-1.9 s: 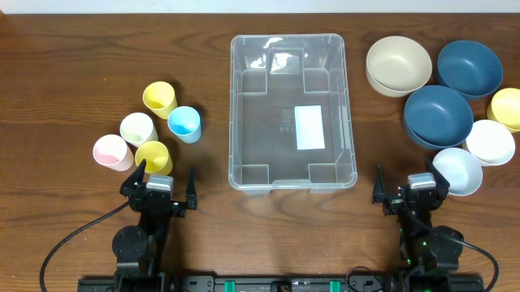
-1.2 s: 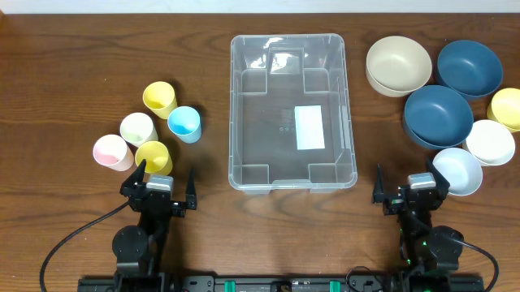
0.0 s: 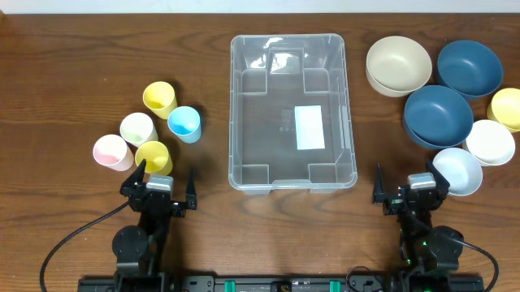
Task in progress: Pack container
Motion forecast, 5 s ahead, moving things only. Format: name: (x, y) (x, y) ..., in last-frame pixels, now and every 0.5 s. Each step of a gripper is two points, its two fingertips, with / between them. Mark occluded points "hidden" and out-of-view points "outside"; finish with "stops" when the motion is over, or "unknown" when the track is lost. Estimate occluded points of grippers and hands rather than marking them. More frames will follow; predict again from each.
robot's right gripper: (377, 163)/(424, 157) (377, 163)/(424, 157) (376, 163)/(421, 158) (380, 156)/(430, 146) (390, 126)/(439, 121) (425, 111)/(465, 131) (449, 106)/(468, 144) (428, 110)/(437, 148) (418, 114)/(416, 154) (418, 125)/(413, 162) (423, 125)/(417, 161)

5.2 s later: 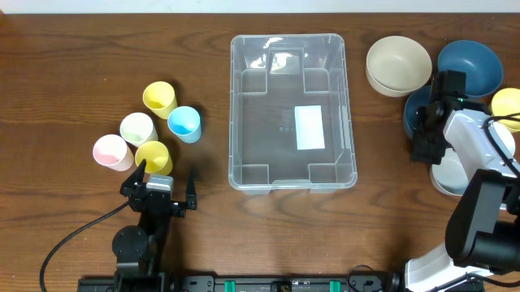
large dark blue bowl: (438, 117) (438, 117) (426, 109) (442, 80) (458, 50) (395, 50) (280, 70) (281, 87) (283, 94) stops
large cream bowl: (398, 67) (398, 67) (392, 58) (389, 56) (386, 53) stops
robot's right gripper: (425, 127)/(420, 157) (424, 133)/(422, 149) (424, 140)/(423, 141) (421, 141)/(421, 141) (456, 91)/(456, 91) (359, 59)/(359, 59) (309, 87)/(309, 87) (309, 104)/(311, 104) (302, 98)/(318, 107) (342, 19)/(375, 44) (404, 47)/(427, 75)

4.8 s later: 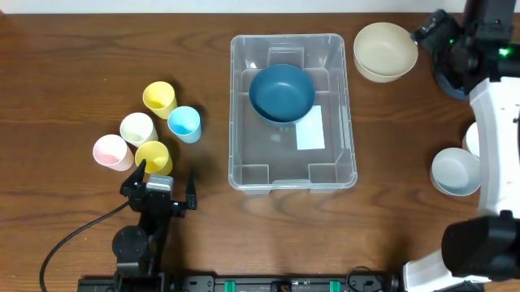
large cream bowl: (385, 52) (385, 52) (385, 54) (384, 55) (385, 40) (385, 14) (350, 25) (290, 61) (280, 73) (282, 88) (283, 92)
robot's right gripper: (418, 32)/(443, 61) (388, 72)/(409, 97) (386, 71)/(404, 94) (395, 78)/(401, 87) (401, 84)/(401, 84) (441, 18)/(441, 18) (321, 56)/(321, 56) (311, 73)/(311, 73) (311, 80)/(311, 80) (308, 80)/(316, 82) (302, 54)/(329, 62)

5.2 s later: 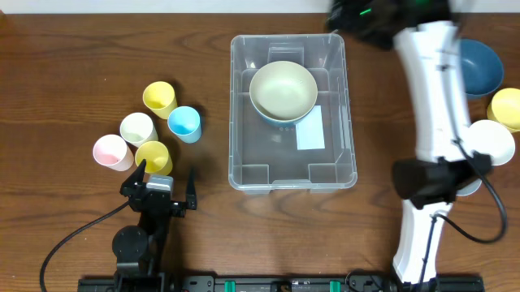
large dark blue bowl: (469, 70) (469, 70) (469, 70) (469, 70) (469, 70) (469, 70) (461, 72) (410, 69) (343, 64) (285, 62) (285, 83)
robot's right gripper: (333, 18)/(369, 33) (463, 49)/(482, 79) (455, 72)/(463, 101) (454, 82)/(456, 111) (459, 87)/(460, 108) (460, 85)/(460, 107) (459, 104)/(459, 104) (470, 45)/(470, 45) (363, 39)/(363, 39) (315, 76)/(315, 76) (308, 87)/(316, 90)

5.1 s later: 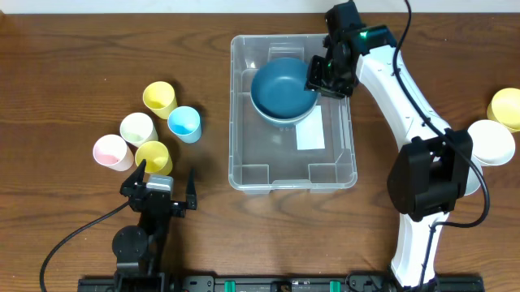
small pale grey bowl: (456, 171) (456, 171) (456, 171) (456, 171) (456, 171) (456, 171) (456, 171) (455, 174) (462, 143) (377, 89) (328, 109)
robot's right gripper: (304, 88)/(320, 94) (310, 58)/(345, 68) (403, 57)/(444, 79) (424, 137)/(460, 164) (417, 147)/(450, 173) (423, 150)/(445, 168) (433, 156)/(438, 160) (431, 163)/(433, 164) (442, 131)/(442, 131) (345, 62)/(345, 62) (289, 115)/(289, 115)

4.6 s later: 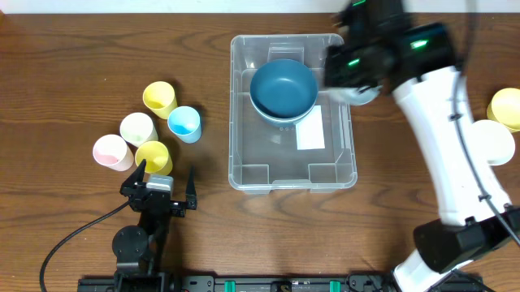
small pale grey bowl: (355, 79) (322, 117) (313, 137) (308, 145) stops
robot's right gripper: (318, 74)/(318, 74) (289, 122)/(289, 122) (287, 139)/(289, 139) (284, 135)/(290, 135) (289, 139)/(295, 138) (293, 130)/(300, 130) (292, 123)/(300, 123) (301, 122)/(309, 121) (303, 130)/(309, 130) (300, 130)/(305, 130) (298, 122)/(303, 122)

